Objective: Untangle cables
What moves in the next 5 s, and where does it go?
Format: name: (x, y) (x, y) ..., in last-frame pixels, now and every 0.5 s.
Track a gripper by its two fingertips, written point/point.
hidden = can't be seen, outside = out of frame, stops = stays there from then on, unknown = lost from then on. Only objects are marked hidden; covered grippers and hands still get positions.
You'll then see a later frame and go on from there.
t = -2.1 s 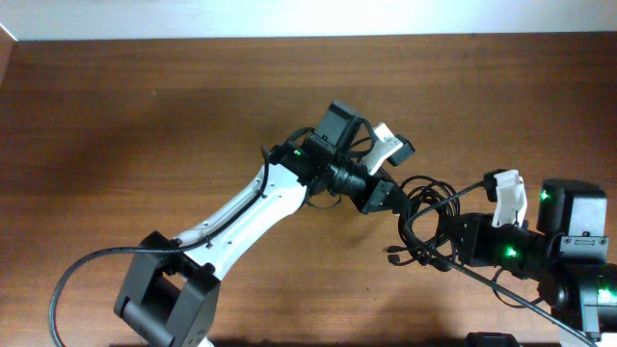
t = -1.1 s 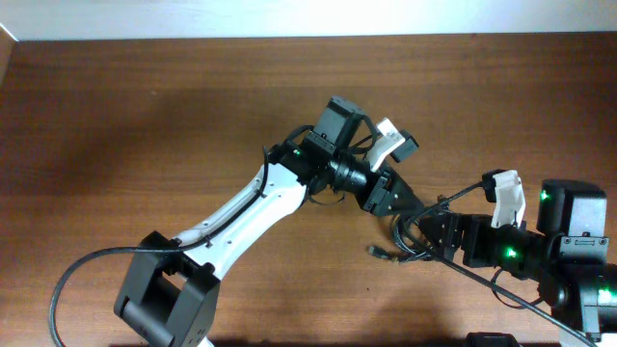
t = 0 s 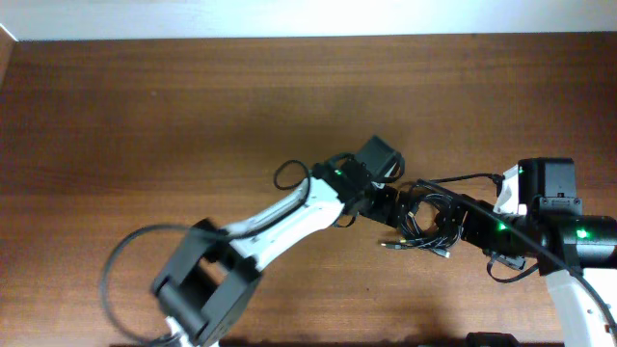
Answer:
black cable bundle: (428, 224) (429, 224) (425, 224) (405, 222) (386, 222) (374, 222) (385, 208) (379, 179) (373, 180) (381, 188) (391, 195)
robot's left gripper: (360, 196)/(402, 211) (364, 202)/(405, 215) (361, 205)/(403, 220) (328, 207)/(370, 216) (346, 209)/(350, 209) (344, 210)/(344, 210) (357, 193)/(358, 193) (351, 164)/(351, 165) (353, 161)/(353, 162) (358, 155)/(358, 156) (371, 163)/(371, 163)
robot's right gripper: (438, 219)/(482, 241) (442, 218)/(486, 241) (442, 218)/(486, 241) (441, 218)/(486, 241) (441, 218)/(486, 242) (442, 218)/(487, 242) (442, 220)/(488, 241) (428, 208)/(470, 226) (415, 190)/(450, 188) (408, 199)/(430, 184) (407, 203)/(423, 184)

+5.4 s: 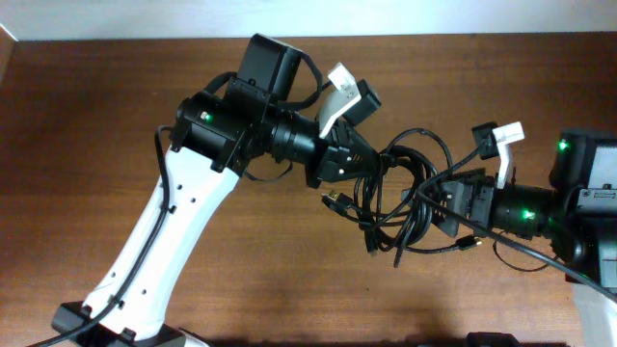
black cable bundle: (398, 200) (405, 200) (384, 191) (390, 192) (412, 206) (419, 206) (420, 206) (421, 206) (422, 206) (425, 211) (441, 235)
robot's left gripper: (385, 166)/(385, 167) (385, 165)/(385, 166) (359, 162)/(360, 163) (357, 163)/(358, 163) (393, 169)/(393, 170) (403, 179)/(403, 179) (402, 179)/(402, 180) (423, 170)/(424, 171) (420, 174)/(421, 175) (420, 174)/(421, 175) (445, 200)/(445, 201)
robot's right gripper: (406, 195)/(427, 185) (443, 197)/(490, 206) (448, 195)/(497, 202) (450, 200)/(500, 199) (448, 206)/(499, 201) (450, 200)/(503, 199) (466, 193)/(524, 198) (474, 200)/(534, 207) (464, 207)/(521, 213) (456, 221)/(511, 213) (454, 225)/(479, 215)

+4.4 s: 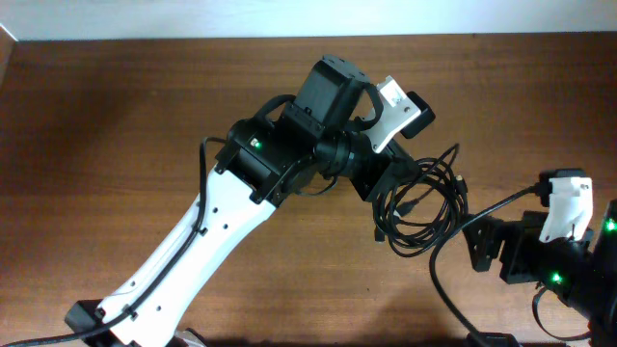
black cable bundle: (421, 204) (439, 237) (451, 226) (451, 222) (438, 226) (421, 227) stops
robot's left gripper: (417, 171)/(418, 171) (442, 200)/(442, 201) (443, 185)/(444, 194) (391, 149)/(421, 187) (352, 132)/(368, 169) (381, 168)/(381, 209) (391, 189)/(389, 210) (380, 202)/(380, 210) (382, 196)/(382, 205) (384, 198)/(384, 198) (400, 183)/(400, 183)
robot's right gripper: (462, 218)/(519, 215) (446, 228)/(491, 211) (465, 219)/(466, 219) (468, 214)/(468, 214) (448, 224)/(448, 224) (431, 217)/(432, 217) (428, 218)/(429, 217) (430, 216)/(431, 216) (428, 219)/(428, 218) (425, 221)/(425, 221) (426, 229)/(426, 229)

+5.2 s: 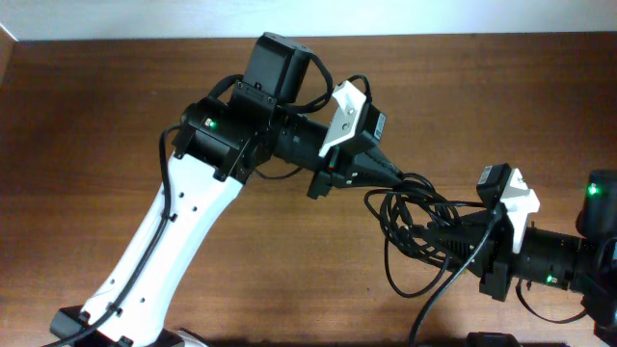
black cable bundle: (418, 224) (420, 228) (422, 231) (417, 232) (417, 230) (417, 227) (414, 229) (413, 226) (413, 218) (414, 214) (414, 212)
robot's left gripper: (403, 181)/(403, 181) (357, 135)/(357, 135) (361, 167)/(360, 173) (390, 194)/(389, 211) (393, 203)/(393, 203) (406, 196)/(406, 196) (414, 202)/(411, 209) (409, 192)/(402, 219) (371, 175)/(370, 194) (374, 185)/(373, 197) (375, 190)/(375, 192)
robot's right gripper: (426, 230)/(427, 230) (430, 237)/(430, 237) (431, 227)/(431, 227) (429, 229)/(429, 228) (428, 228)/(428, 227) (429, 226)/(430, 226) (427, 221)/(427, 220) (425, 219)/(426, 219) (429, 211)/(429, 211) (425, 205)/(425, 204) (424, 206)/(424, 205)

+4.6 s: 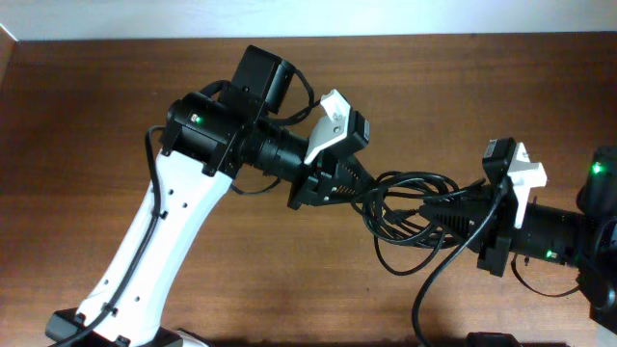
robot's left gripper: (375, 187)/(374, 197) (375, 189)/(375, 190) (380, 186)/(380, 186) (381, 178)/(381, 178) (357, 148)/(357, 148) (347, 156)/(349, 179) (376, 183)/(378, 212) (379, 181)/(379, 216) (338, 141)/(347, 195) (336, 141)/(346, 195) (357, 155)/(362, 212)

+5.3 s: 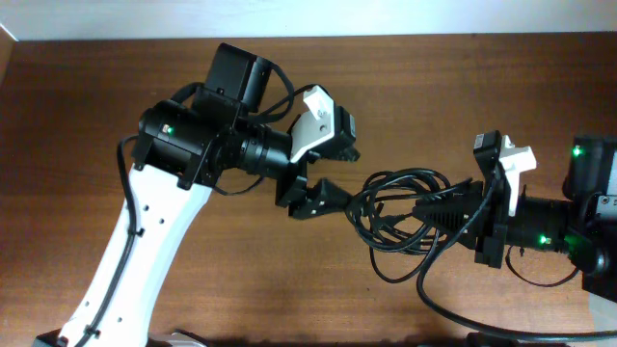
robot's left gripper: (358, 160)/(362, 204) (370, 183)/(371, 193) (370, 188)/(370, 188) (383, 182)/(383, 182) (401, 151)/(401, 151) (387, 138)/(388, 152) (350, 156)/(366, 208) (353, 154)/(367, 208) (367, 169)/(375, 215) (371, 192)/(371, 192) (377, 164)/(377, 164)

